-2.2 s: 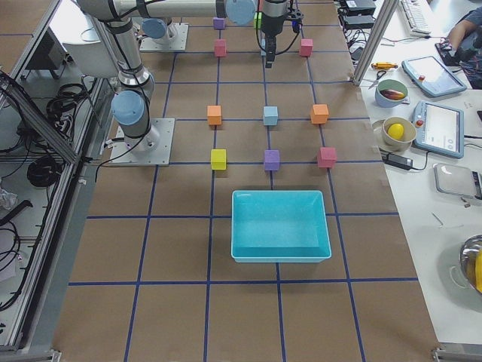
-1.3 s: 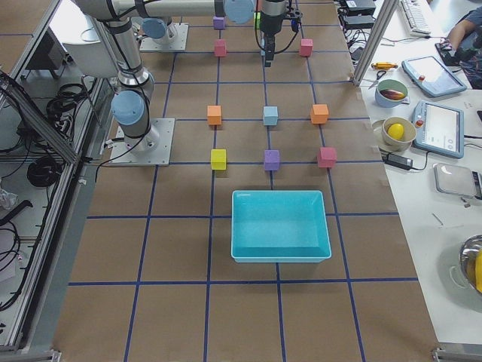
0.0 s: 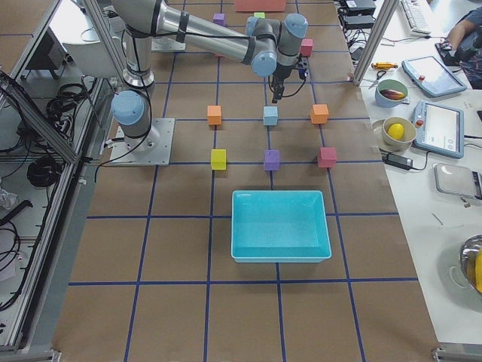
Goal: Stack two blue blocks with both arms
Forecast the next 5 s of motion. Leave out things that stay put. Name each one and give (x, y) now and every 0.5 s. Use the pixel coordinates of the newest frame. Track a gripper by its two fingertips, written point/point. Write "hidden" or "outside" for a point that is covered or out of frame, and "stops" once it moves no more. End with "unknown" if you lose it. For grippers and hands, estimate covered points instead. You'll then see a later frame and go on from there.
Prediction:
light blue block: (270, 115) (270, 115) (271, 115) (274, 112) (277, 110) (284, 102) (295, 89) (305, 76) stops
robot's left gripper: outside outside outside outside outside outside/(270, 4) (267, 17)/(268, 26) (269, 28)/(269, 38) (268, 35)/(269, 44) (267, 39)/(267, 48) (271, 41)/(271, 47)
robot's right gripper: (273, 87)/(274, 102) (270, 99)/(272, 114) (269, 104)/(271, 119) (268, 107)/(271, 121) (271, 109)/(272, 117) (290, 84)/(290, 93) (304, 71)/(305, 79) stops

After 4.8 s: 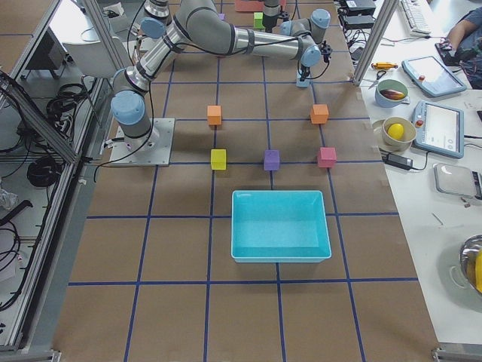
light blue block: hidden hidden hidden (295, 44) (303, 56) (305, 62) (304, 67) stops
robot's left gripper: (268, 40)/(268, 49) (276, 39)/(276, 44) (284, 33)/(285, 37) (295, 37)/(297, 42) (304, 50)/(307, 55) (304, 61)/(306, 66) stops
robot's right gripper: (302, 73)/(302, 80) (303, 68)/(304, 80) (305, 58)/(305, 71) (302, 63)/(303, 77) (270, 60)/(269, 75) (261, 58)/(260, 73) stops

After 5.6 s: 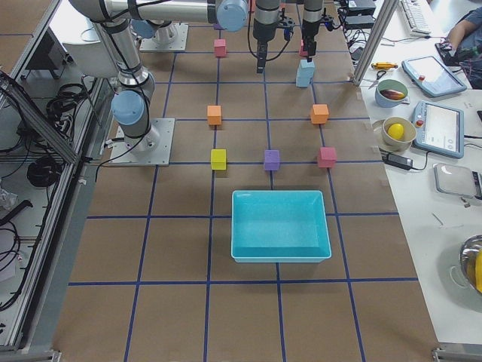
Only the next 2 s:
robot's left gripper: (305, 51)/(309, 61) (289, 12)/(290, 23) outside outside outside

